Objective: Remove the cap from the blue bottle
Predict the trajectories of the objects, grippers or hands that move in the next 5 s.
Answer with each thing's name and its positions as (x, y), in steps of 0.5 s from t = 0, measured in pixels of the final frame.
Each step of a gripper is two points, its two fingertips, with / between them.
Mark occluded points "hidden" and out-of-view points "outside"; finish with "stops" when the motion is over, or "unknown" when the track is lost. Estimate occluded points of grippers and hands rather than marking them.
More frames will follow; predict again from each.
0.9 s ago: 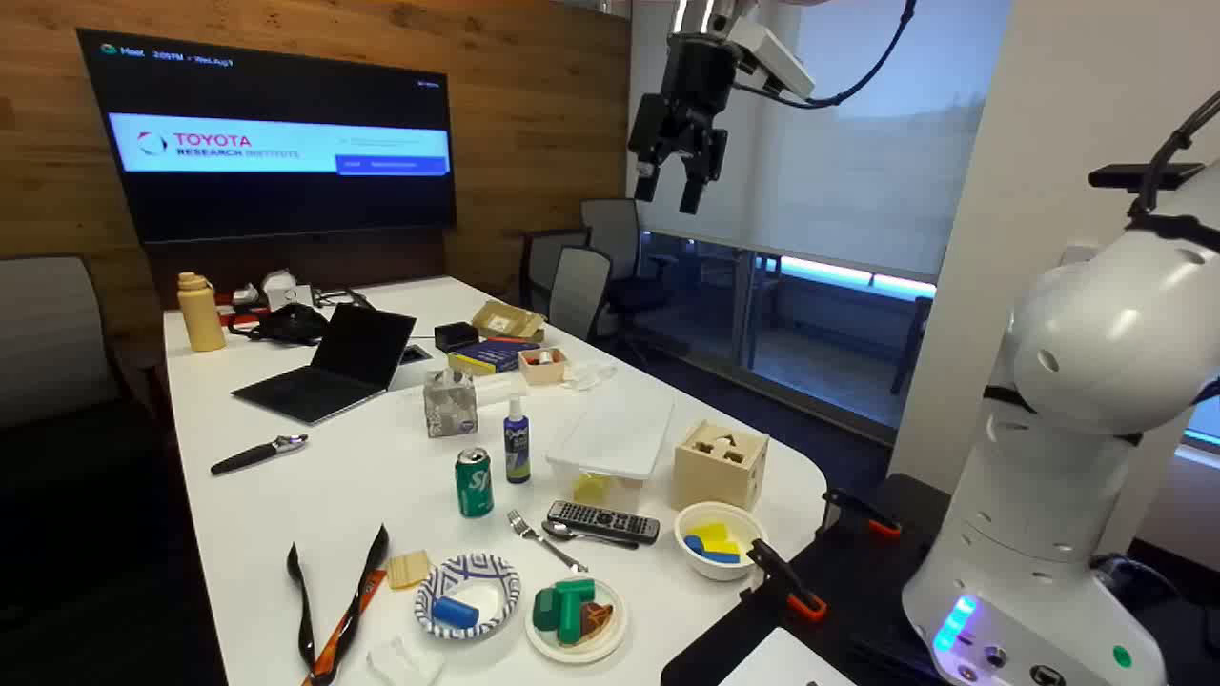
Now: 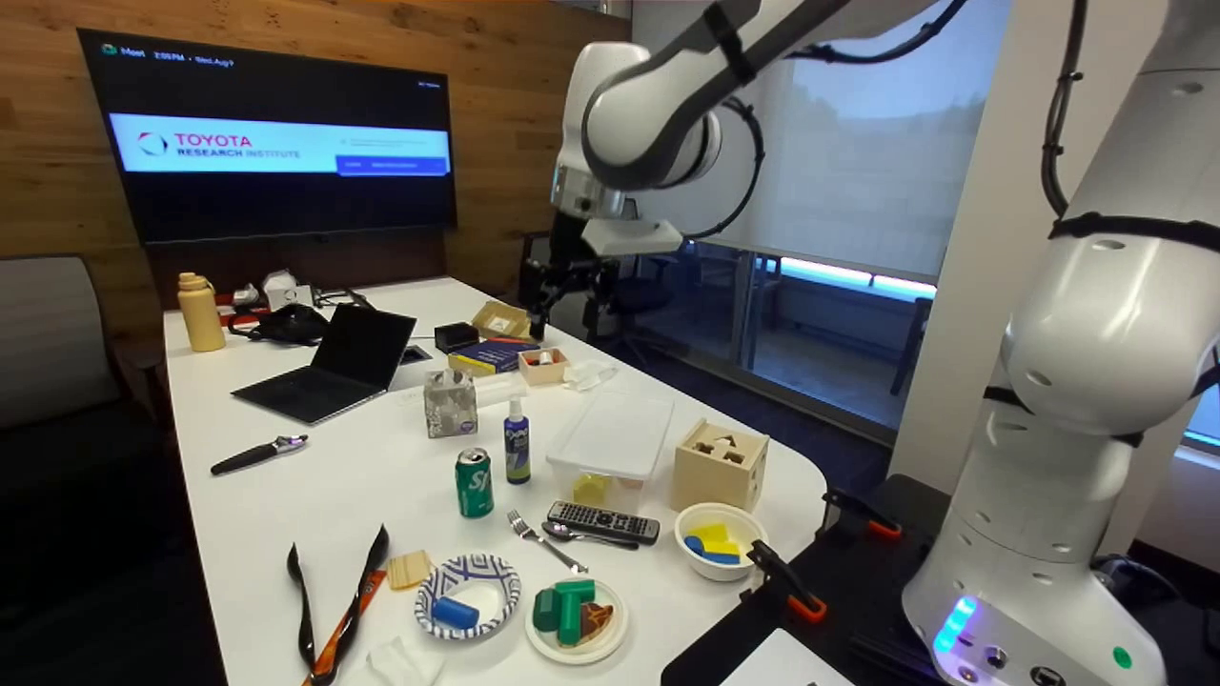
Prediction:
clear plastic bottle cap: (515, 406) (515, 406) (515, 406) (515, 406) (515, 406) (515, 404) (515, 402) (515, 401) (522, 406) (529, 411) (534, 433)
gripper: (584, 326)/(536, 335) (561, 362)/(514, 377) (543, 374)/(496, 383) (534, 384)/(488, 388) (530, 388)/(486, 392) (534, 391)/(492, 396) (523, 401)/(499, 404) (519, 399)/(508, 400) (515, 388)/(503, 390) (520, 376)/(508, 377) (546, 429)/(533, 431)

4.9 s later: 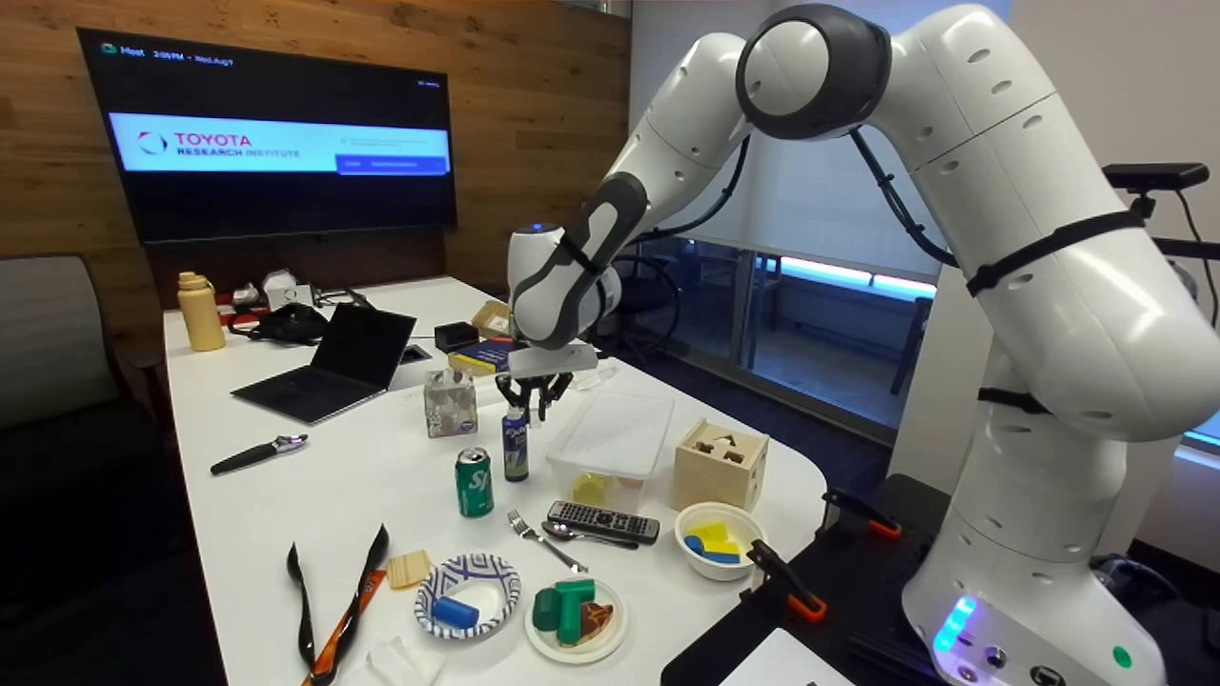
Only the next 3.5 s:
clear plastic bottle cap: (534, 415) (534, 480) (532, 537) (539, 554) stops
gripper: (539, 415)/(526, 417) (546, 478)/(533, 479) (540, 530)/(526, 533) (544, 550)/(531, 555) (551, 545)/(523, 555) (556, 506)/(507, 518) (551, 497)/(502, 508) (537, 431)/(488, 438)

